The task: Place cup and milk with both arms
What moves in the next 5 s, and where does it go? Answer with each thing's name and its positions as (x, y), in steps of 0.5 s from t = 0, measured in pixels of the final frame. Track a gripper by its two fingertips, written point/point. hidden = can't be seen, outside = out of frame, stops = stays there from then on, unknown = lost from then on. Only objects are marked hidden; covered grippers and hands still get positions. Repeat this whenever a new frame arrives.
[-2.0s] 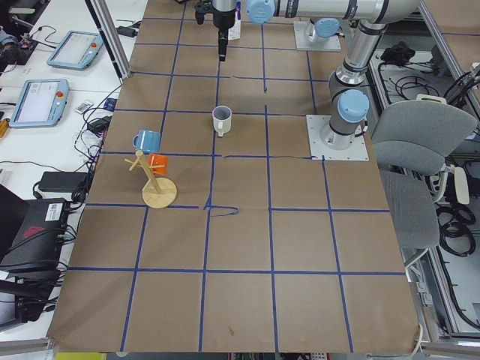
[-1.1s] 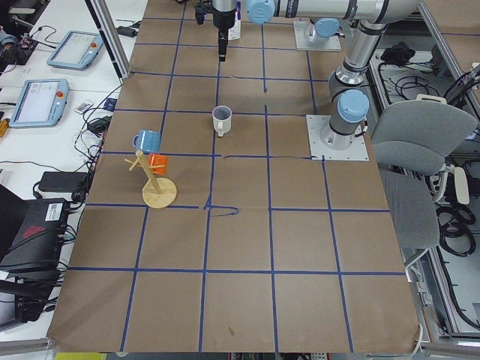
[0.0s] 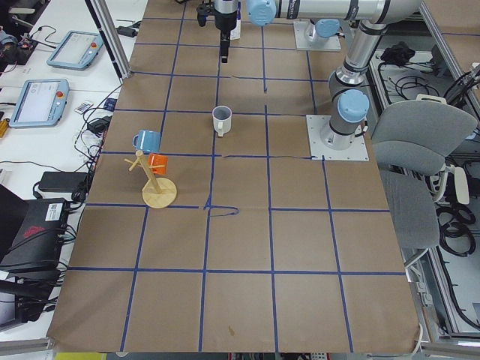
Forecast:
white mug: (222, 120) (222, 120) (222, 120) (222, 120) (222, 120) (220, 117) (215, 111) (210, 105) (205, 92) (199, 74) (196, 67)
robot's left gripper: (225, 63)/(226, 49) (226, 64)/(227, 50) (229, 77)/(231, 63) (228, 103)/(229, 88) (222, 111)/(223, 97) (221, 115)/(223, 104) (221, 111)/(221, 110) (213, 101)/(213, 100) (207, 82)/(207, 81) (199, 64)/(199, 63) (196, 59)/(196, 59)
robot's right gripper: outside outside outside outside outside outside (237, 4)/outside (235, 6)/outside (233, 9)/outside stops

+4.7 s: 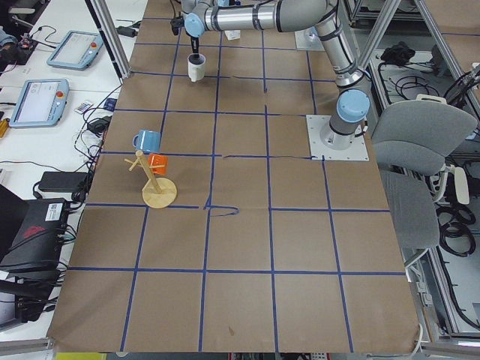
blue and white milk carton: (232, 20) (232, 20) (230, 20) (224, 21) (219, 21) (210, 26) (198, 38) (197, 41) (195, 45) stops
robot's left gripper: (197, 59)/(197, 58) (196, 61)/(196, 60) (196, 60)/(195, 57) (193, 58)/(193, 47) (204, 60)/(206, 49) (225, 61)/(226, 48) (223, 63)/(224, 49) stops
robot's right gripper: (231, 10)/(228, 1) (232, 11)/(229, 1) (231, 10)/(230, 4) (231, 8)/(230, 4) (224, 7)/(223, 3) (209, 11)/(209, 7) (198, 24)/(198, 20) (195, 34)/(196, 30) (195, 38)/(196, 34) stops

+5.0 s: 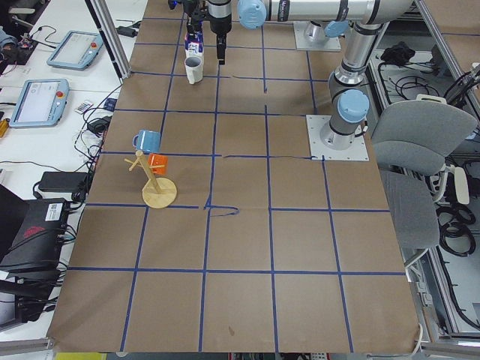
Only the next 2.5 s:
robot's right gripper: (193, 40)/(195, 36) (192, 40)/(194, 34) (194, 31)/(197, 21) (205, 10)/outside outside outside

